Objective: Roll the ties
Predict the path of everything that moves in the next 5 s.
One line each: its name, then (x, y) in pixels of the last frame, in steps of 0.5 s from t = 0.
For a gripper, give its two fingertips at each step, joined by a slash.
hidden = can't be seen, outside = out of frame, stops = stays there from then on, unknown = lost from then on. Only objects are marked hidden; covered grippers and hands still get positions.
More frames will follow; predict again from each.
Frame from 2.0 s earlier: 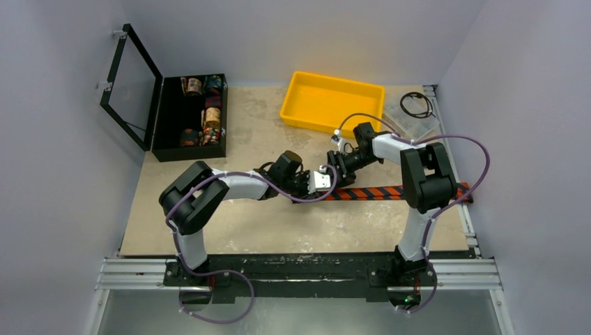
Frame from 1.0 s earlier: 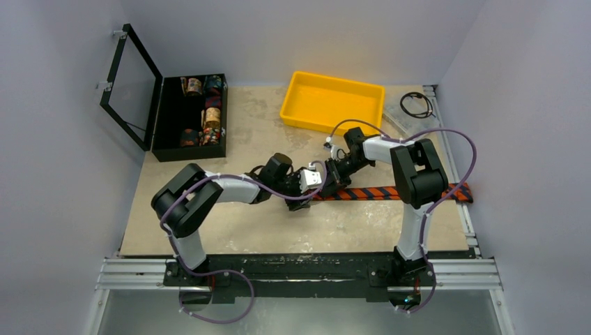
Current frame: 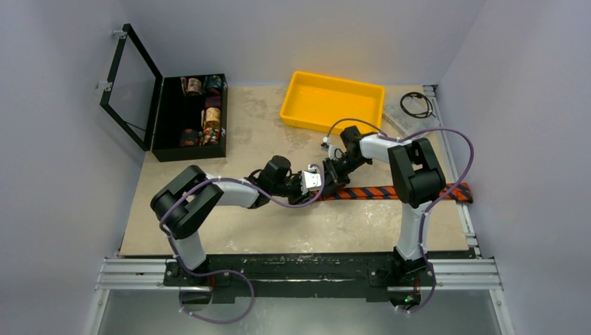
robot's left gripper: (314, 194)/(315, 201) (321, 191)/(322, 198) (320, 192)/(321, 198) (322, 189)/(323, 195) (322, 190)/(323, 195) (322, 190)/(323, 195) (308, 190)/(311, 205) (325, 186)/(328, 201) (322, 194)/(323, 199) (321, 194)/(322, 200) (310, 190)/(313, 203)
robot's right gripper: (322, 197)/(322, 197) (322, 197)/(322, 197) (321, 196)/(321, 196) (328, 193)/(331, 193) (330, 187)/(337, 188) (330, 189)/(330, 189) (332, 192)/(332, 192) (331, 193)/(331, 193) stops

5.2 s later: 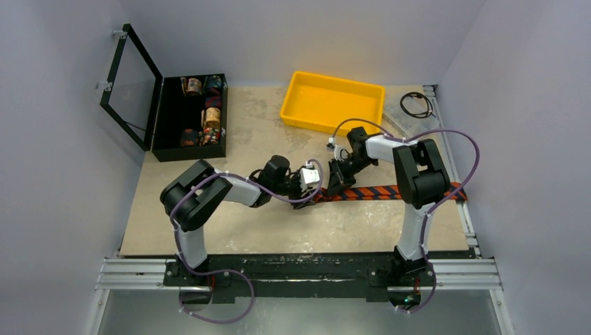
robot's left gripper: (313, 190)/(316, 203) (317, 191)/(320, 203) (316, 193)/(318, 201) (325, 191)/(327, 197) (324, 193)/(325, 199) (322, 193)/(323, 199) (323, 194)/(324, 199) (322, 192)/(324, 201) (315, 191)/(317, 207) (325, 193)/(327, 201) (330, 193)/(332, 200)

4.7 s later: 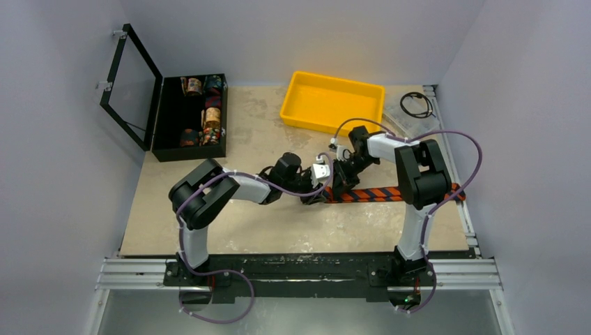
robot's left gripper: (326, 193)/(328, 199) (333, 194)/(335, 201) (329, 194)/(330, 201) (329, 194)/(330, 201) (330, 194)/(331, 201) (330, 194)/(331, 202) (327, 193)/(327, 207) (321, 193)/(324, 203) (314, 194)/(315, 201) stops
robot's right gripper: (331, 198)/(331, 198) (329, 198)/(329, 198) (326, 197)/(327, 197) (335, 186)/(341, 187) (329, 193)/(334, 194) (331, 194)/(331, 194) (333, 198)/(333, 198) (323, 198)/(323, 198) (315, 196)/(315, 196) (321, 194)/(324, 195) (318, 193)/(320, 193)

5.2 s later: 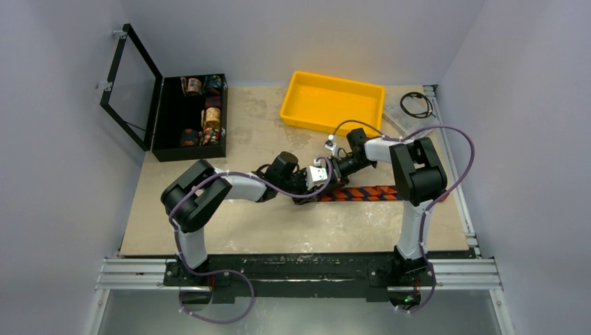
robot's right gripper: (318, 194)/(319, 194) (323, 197)/(323, 197) (323, 197)/(323, 197) (324, 193)/(328, 193) (325, 187)/(330, 189) (325, 194)/(325, 194) (329, 196)/(329, 196) (328, 196)/(328, 196) (322, 191)/(327, 191) (329, 195)/(330, 195) (329, 195)/(329, 196)

